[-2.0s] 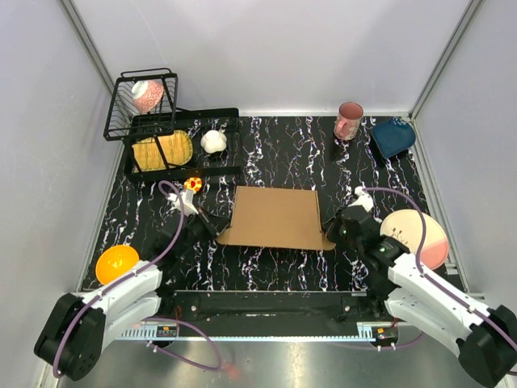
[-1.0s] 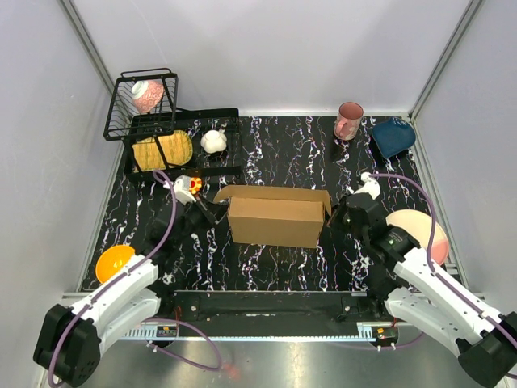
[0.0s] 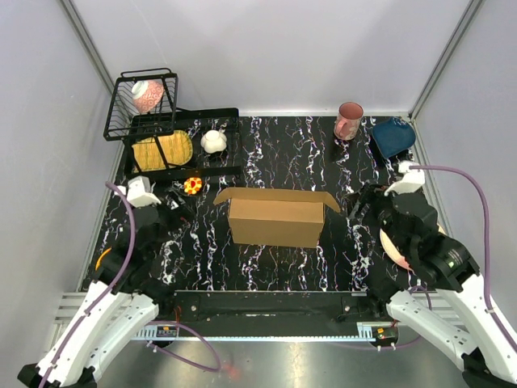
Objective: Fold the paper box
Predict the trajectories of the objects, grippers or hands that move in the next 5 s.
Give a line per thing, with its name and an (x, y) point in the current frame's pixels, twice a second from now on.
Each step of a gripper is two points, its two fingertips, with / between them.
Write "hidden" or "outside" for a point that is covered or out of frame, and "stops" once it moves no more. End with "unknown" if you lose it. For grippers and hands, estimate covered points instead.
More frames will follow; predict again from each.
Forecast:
robot's left gripper: (170, 207)/(194, 197) (175, 184)/(201, 182) (189, 190)/(214, 192) (205, 193)/(226, 197) (216, 192)/(227, 195) (225, 194)/(225, 194) (225, 193)/(225, 193) (225, 194)/(225, 194) (224, 196)/(224, 196) (224, 198)/(224, 198) (225, 199)/(227, 199)
robot's right gripper: (346, 195)/(368, 197) (325, 203)/(341, 199) (326, 206)/(336, 202) (328, 205)/(336, 202) (328, 205)/(335, 203) (325, 205)/(325, 205) (322, 204)/(322, 204) (321, 199)/(321, 199) stops

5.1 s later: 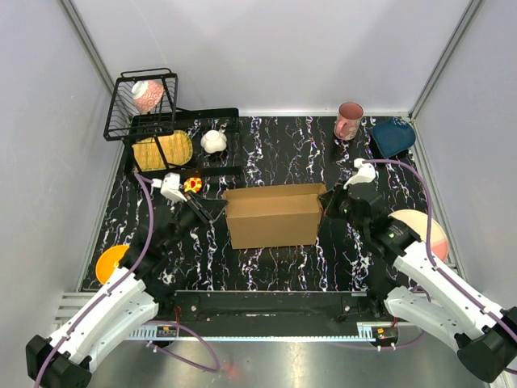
robot's right gripper: (321, 197)/(321, 197) (321, 198)/(321, 198) (321, 198)/(321, 198) (322, 199)/(322, 199) (324, 206)/(333, 207) (332, 204)/(344, 205) (332, 201)/(341, 201) (331, 202)/(331, 202) (327, 201)/(327, 201) (323, 200)/(323, 200) (322, 201)/(322, 201)

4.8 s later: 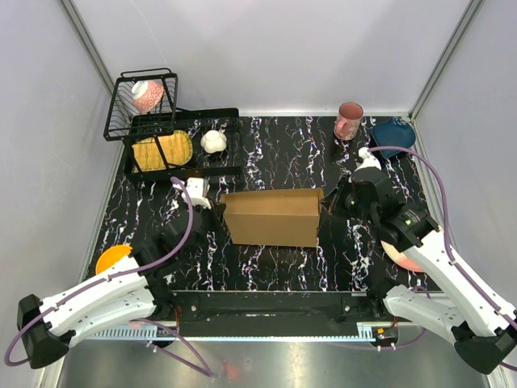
robot's left gripper: (224, 205)/(224, 205) (226, 206)/(226, 206) (229, 208)/(229, 208) (230, 211)/(230, 211) (231, 211)/(231, 211) (232, 210)/(232, 210) (232, 210)/(232, 210) (232, 211)/(232, 211) (232, 211)/(232, 211) (229, 211)/(232, 212) (216, 214)/(226, 215)
robot's right gripper: (322, 201)/(322, 201) (324, 203)/(324, 203) (327, 210)/(327, 210) (327, 212)/(327, 212) (330, 219)/(339, 222) (329, 203)/(340, 205) (329, 204)/(338, 205) (327, 206)/(335, 206) (328, 203)/(328, 203) (326, 206)/(326, 206) (325, 206)/(325, 206)

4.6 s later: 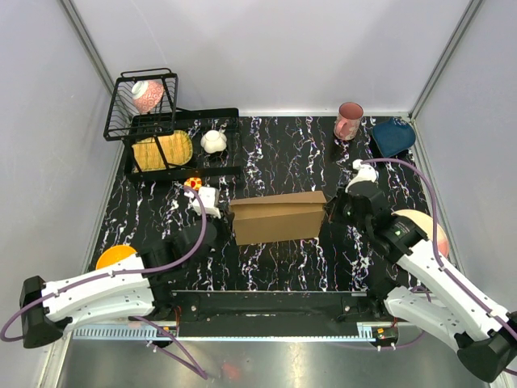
brown cardboard box: (278, 217) (278, 217) (278, 217) (278, 217) (278, 217) (277, 216) (278, 216) (280, 215) (285, 214) (291, 217) (295, 224)
robot's left gripper: (227, 212)/(232, 213) (214, 213)/(225, 214) (225, 214)/(235, 216) (227, 209)/(233, 210) (230, 206)/(230, 206) (233, 205)/(233, 205) (233, 208)/(233, 208) (235, 208)/(235, 208) (241, 204)/(241, 204) (247, 208)/(247, 208) (247, 213)/(251, 212)
robot's right gripper: (325, 206)/(325, 206) (325, 206)/(325, 206) (325, 206)/(325, 206) (325, 206)/(325, 206) (324, 206)/(324, 206) (325, 207)/(325, 207) (325, 207)/(325, 207) (326, 207)/(326, 207) (332, 209)/(332, 209) (330, 211)/(343, 213) (336, 194)/(336, 194)

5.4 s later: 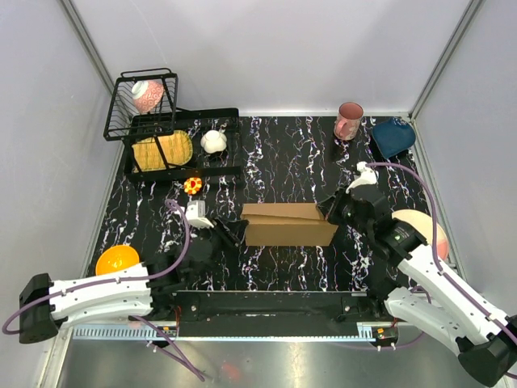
robot's left gripper: (238, 223)/(246, 222) (208, 231)/(218, 231) (223, 195)/(223, 195) (251, 192)/(251, 192) (247, 207)/(247, 207) (207, 209)/(224, 205) (226, 229)/(238, 221) (227, 218)/(235, 209) (239, 223)/(246, 217) (239, 221)/(244, 218) (227, 225)/(235, 219)

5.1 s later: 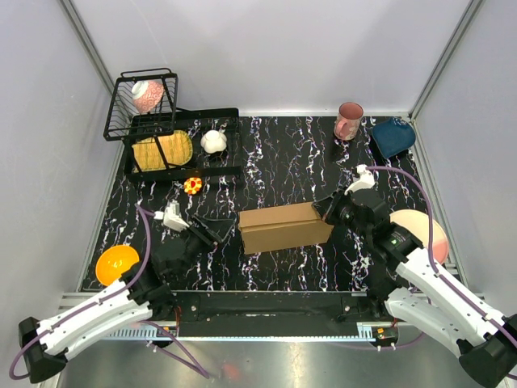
brown cardboard box: (285, 229) (285, 229) (297, 227) (302, 226) stops
robot's left gripper: (224, 225)/(232, 220) (226, 223)/(237, 218) (224, 220)/(240, 214) (218, 207)/(237, 202) (238, 181)/(260, 181) (249, 202)/(270, 204) (255, 201)/(274, 202) stops
robot's right gripper: (314, 206)/(314, 206) (314, 206)/(314, 206) (318, 207)/(329, 210) (342, 216)/(342, 216) (340, 217)/(340, 217) (336, 221)/(336, 221) (347, 209)/(347, 209) (339, 220)/(339, 220) (352, 206)/(352, 206) (345, 214)/(345, 214) (323, 207)/(323, 207)

